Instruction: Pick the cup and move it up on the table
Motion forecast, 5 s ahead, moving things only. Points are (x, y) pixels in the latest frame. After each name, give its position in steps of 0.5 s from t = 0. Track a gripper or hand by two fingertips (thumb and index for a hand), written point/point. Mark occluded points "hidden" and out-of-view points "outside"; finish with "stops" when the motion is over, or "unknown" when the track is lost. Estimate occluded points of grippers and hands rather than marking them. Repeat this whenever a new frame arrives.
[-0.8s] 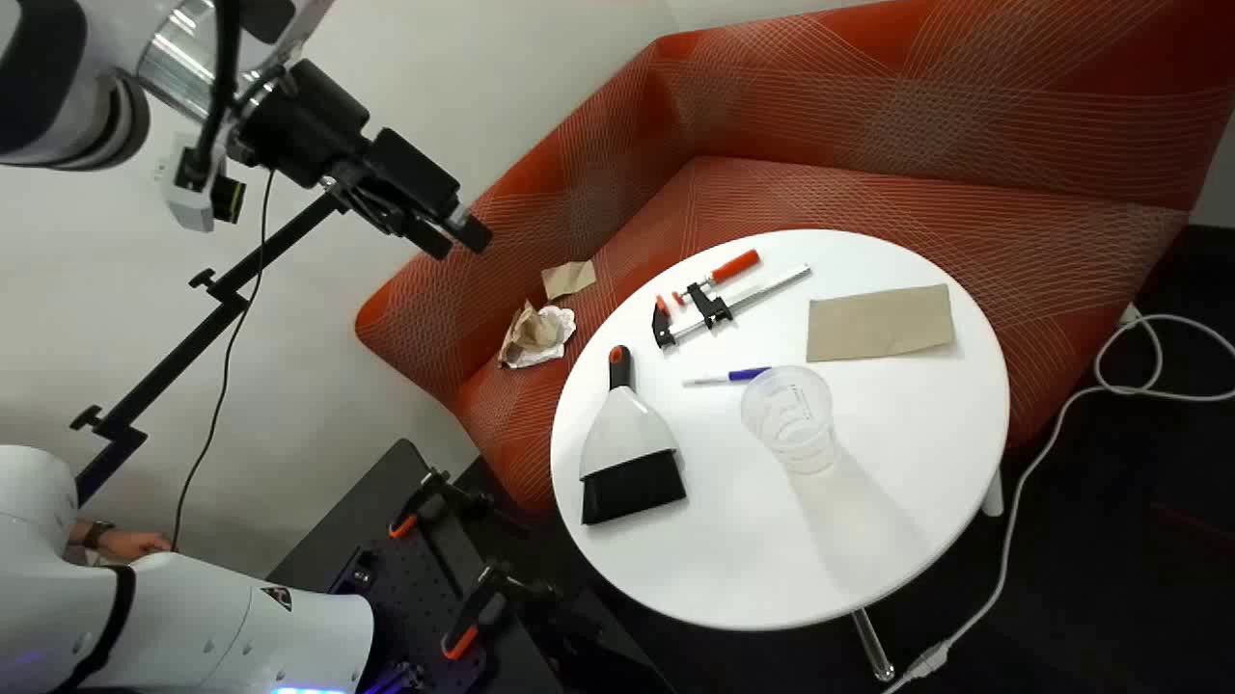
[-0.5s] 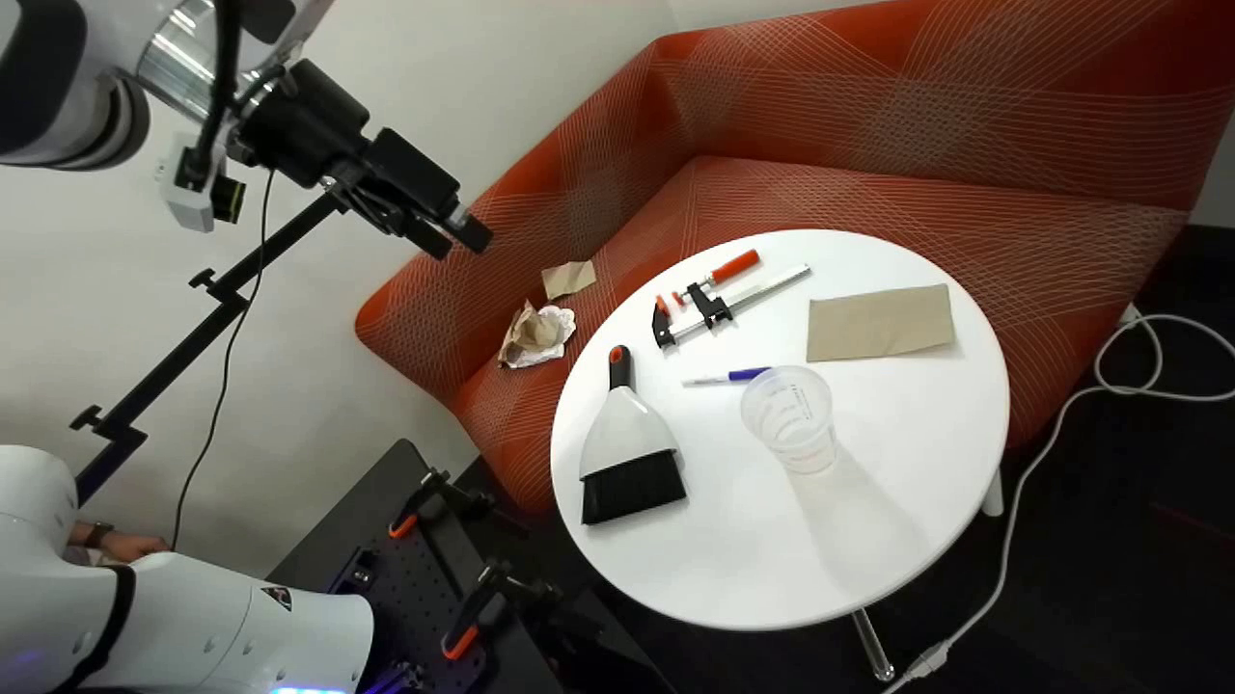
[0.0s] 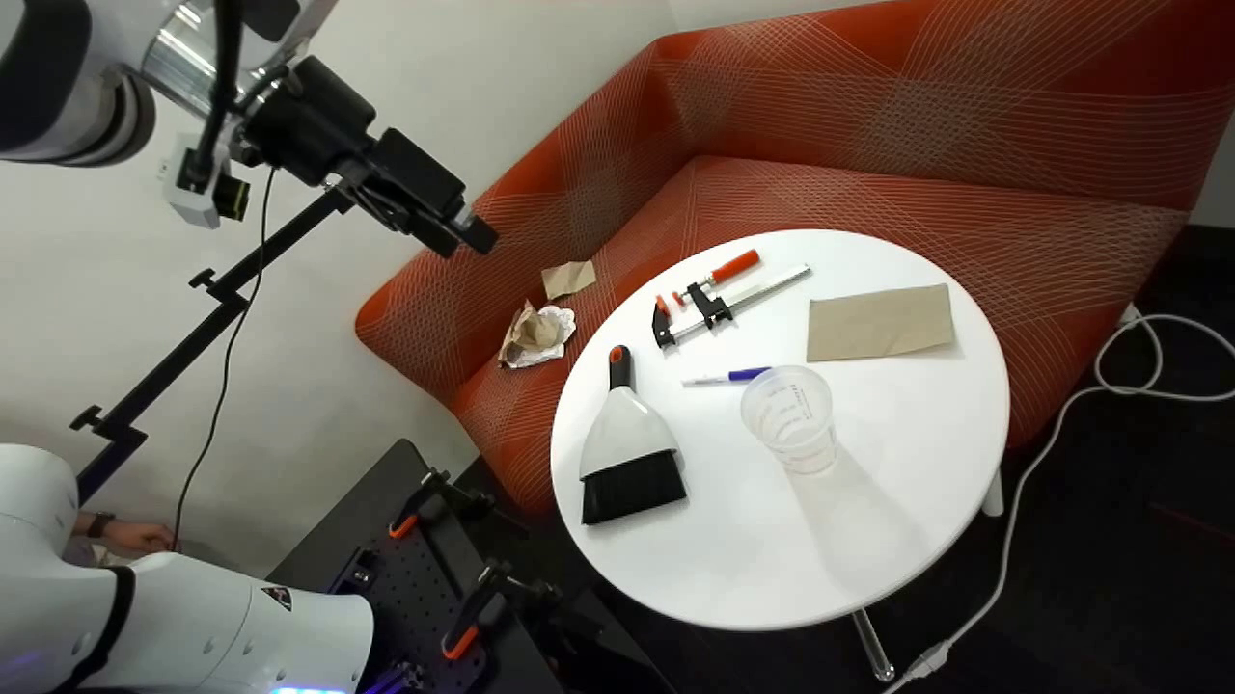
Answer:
clear plastic cup: (791, 418) (791, 418) (791, 418) (791, 418) (791, 418) (791, 418) (792, 421) (794, 415) (796, 389) (773, 354) (741, 317)
gripper: (493, 243)/(456, 249) (606, 259)/(558, 249) (727, 340)/(672, 304) (773, 412)/(721, 359) (788, 425)/(737, 368) (834, 471)/(785, 403) (840, 489)/(800, 431) (836, 475)/(822, 455) (830, 439)/(828, 435) (794, 323)/(791, 320) (746, 284)/(743, 282)

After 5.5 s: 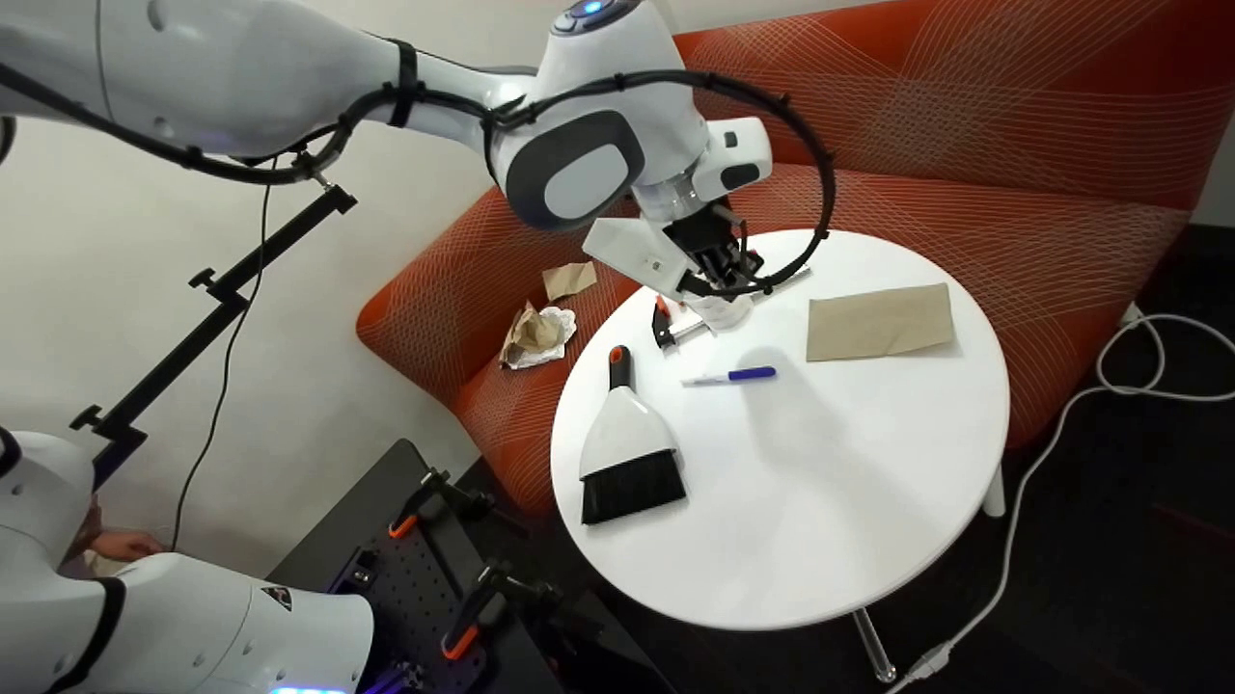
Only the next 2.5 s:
clear plastic cup: (710, 281) (733, 287) (753, 293) (763, 295) stops
human hand: (145, 555)/(166, 549) (123, 532)/(142, 525) (108, 517)/(127, 507) (124, 534)/(146, 525) (144, 553)/(165, 549) (145, 553)/(166, 549)
gripper: (737, 297)/(734, 296) (758, 296)/(754, 295) (785, 310)/(782, 309) (798, 309)/(784, 305) (810, 290)/(763, 276) (791, 248)/(731, 234)

